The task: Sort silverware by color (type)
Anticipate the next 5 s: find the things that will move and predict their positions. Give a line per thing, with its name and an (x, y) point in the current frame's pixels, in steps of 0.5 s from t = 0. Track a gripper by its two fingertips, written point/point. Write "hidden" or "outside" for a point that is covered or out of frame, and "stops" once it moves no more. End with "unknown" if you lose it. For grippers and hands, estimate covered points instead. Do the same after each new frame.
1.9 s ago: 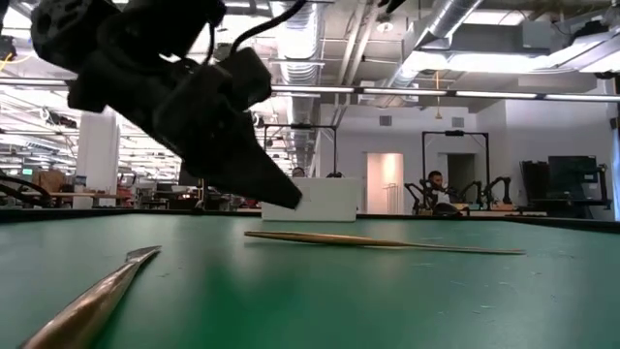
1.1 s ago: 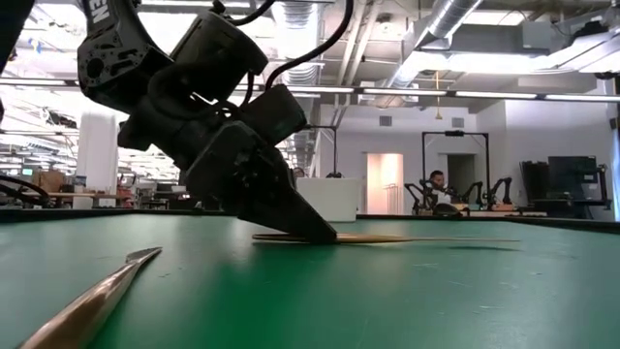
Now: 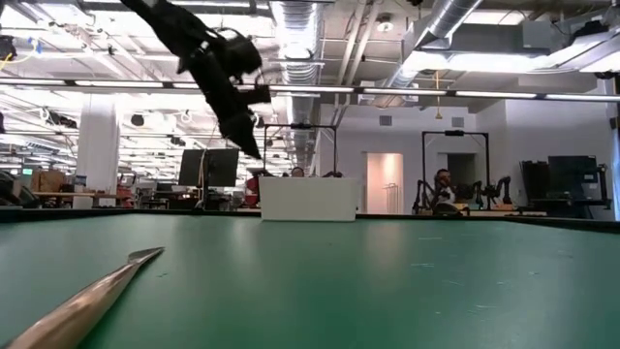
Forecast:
gold table knife: (88, 305) (88, 305) (88, 305) (88, 305) (88, 305) (88, 305) (154, 250) (263, 159) hidden hidden hidden
robot's left gripper: (261, 155)/(261, 155) (274, 148)/(277, 148) (258, 132)/(254, 121) (222, 42)/(184, 26) (178, 102)/(106, 85) (150, 276)/(66, 283) (160, 293)/(156, 294) (277, 138)/(277, 138) (266, 144)/(266, 144) (277, 162)/(277, 162) (277, 138)/(280, 134)
robot's right gripper: (410, 1)/(414, 5) (409, 12)/(413, 15) (376, 17)/(381, 21) outside outside outside outside outside outside outside outside

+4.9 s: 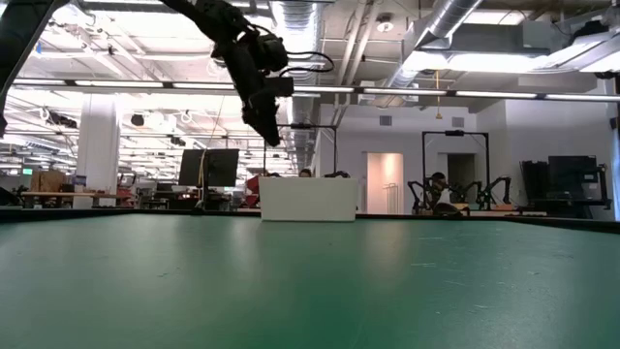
robot's left gripper: (277, 145)/(279, 144) (290, 22)/(289, 9) outside outside outside outside outside outside (171, 9)/(171, 7) (162, 39)/(162, 39) (153, 56)/(153, 56)
robot's right gripper: outside outside outside outside outside outside outside outside outside (471, 29)/(470, 31) (497, 51)/(496, 52)

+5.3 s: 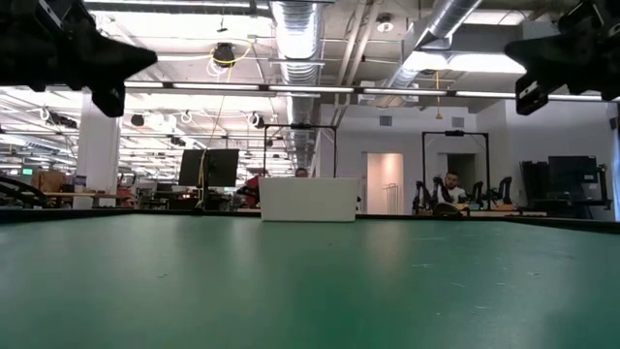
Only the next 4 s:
robot's right gripper: (510, 46)/(509, 47) (511, 40)/(510, 42) (510, 69)/(506, 73) (509, 84)/(506, 87) stops

